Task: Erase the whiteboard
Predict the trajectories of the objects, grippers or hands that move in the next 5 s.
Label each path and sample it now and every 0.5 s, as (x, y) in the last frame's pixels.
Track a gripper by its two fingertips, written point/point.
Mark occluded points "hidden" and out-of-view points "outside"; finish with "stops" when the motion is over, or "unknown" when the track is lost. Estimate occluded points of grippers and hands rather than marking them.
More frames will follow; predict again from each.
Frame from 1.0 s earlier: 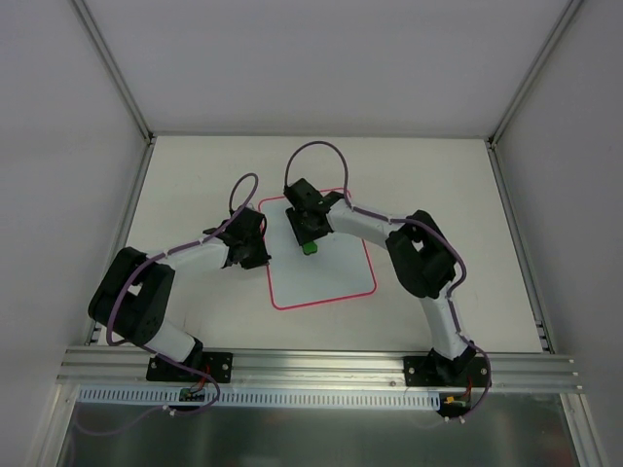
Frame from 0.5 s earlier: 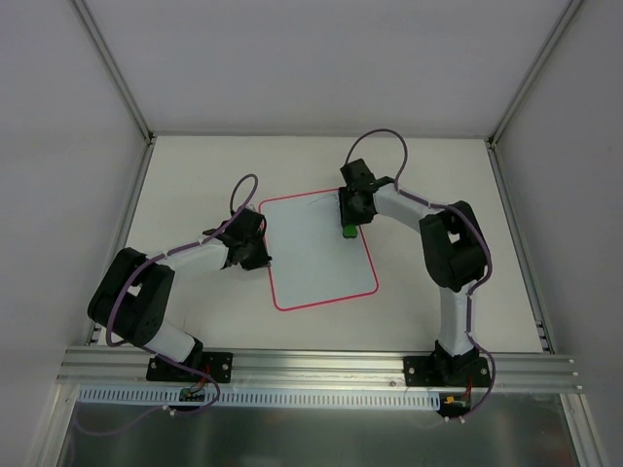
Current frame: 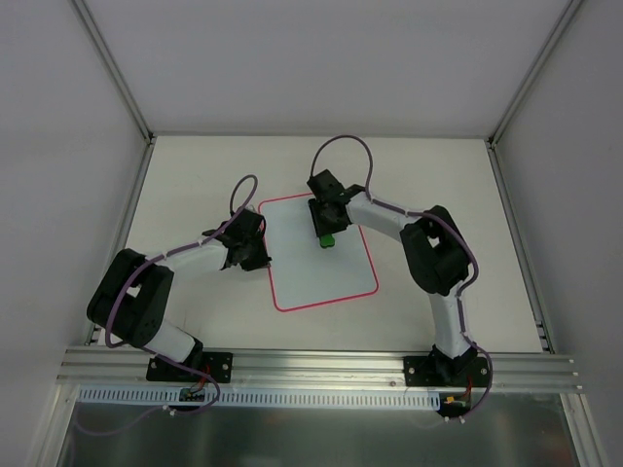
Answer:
pink-framed whiteboard: (315, 249) (317, 259) (317, 270) (317, 270) (317, 270) (317, 270) (317, 270) (323, 271) stops
green eraser: (325, 235) (333, 245) (341, 255) (340, 253) (340, 253) (339, 252) (340, 235) (326, 223) (307, 236) (336, 223) (336, 233)
robot's left gripper: (267, 266)/(268, 266) (268, 284)/(268, 284) (253, 269)/(265, 266) (252, 252)/(257, 251) (253, 250)/(259, 248) (260, 246)/(262, 245) (262, 246)/(262, 246) (265, 252)/(265, 252) stops
robot's right gripper: (321, 235)/(331, 233) (330, 257)/(339, 255) (335, 253)/(345, 251) (335, 251)/(344, 249) (334, 251)/(344, 249) (334, 250)/(344, 248) (336, 233)/(346, 232) (322, 221)/(331, 219) (304, 235)/(313, 232) (339, 215)/(348, 214) (318, 243)/(327, 240)

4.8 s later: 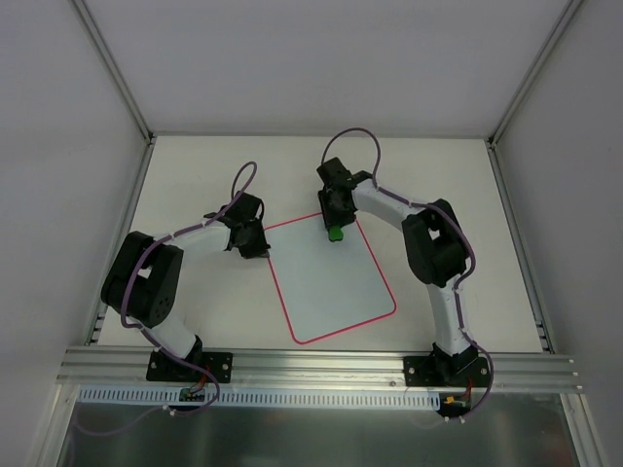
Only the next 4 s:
green eraser: (334, 230) (339, 237) (327, 241) (345, 238) (407, 232) (421, 231) stops
robot's left gripper: (267, 256)/(268, 255) (267, 256)/(268, 256) (269, 256)/(269, 256) (268, 256)/(269, 256) (268, 256)/(269, 256) (258, 263)/(271, 259) (229, 213)/(263, 207) (129, 189)/(175, 182) (90, 206)/(140, 195)
robot's right gripper: (330, 229)/(339, 227) (335, 236)/(344, 235) (335, 236)/(345, 235) (324, 240)/(334, 239) (410, 224)/(419, 227) (414, 224)/(433, 232) (437, 183)/(472, 195) (493, 175)/(542, 187) (504, 187)/(558, 196)

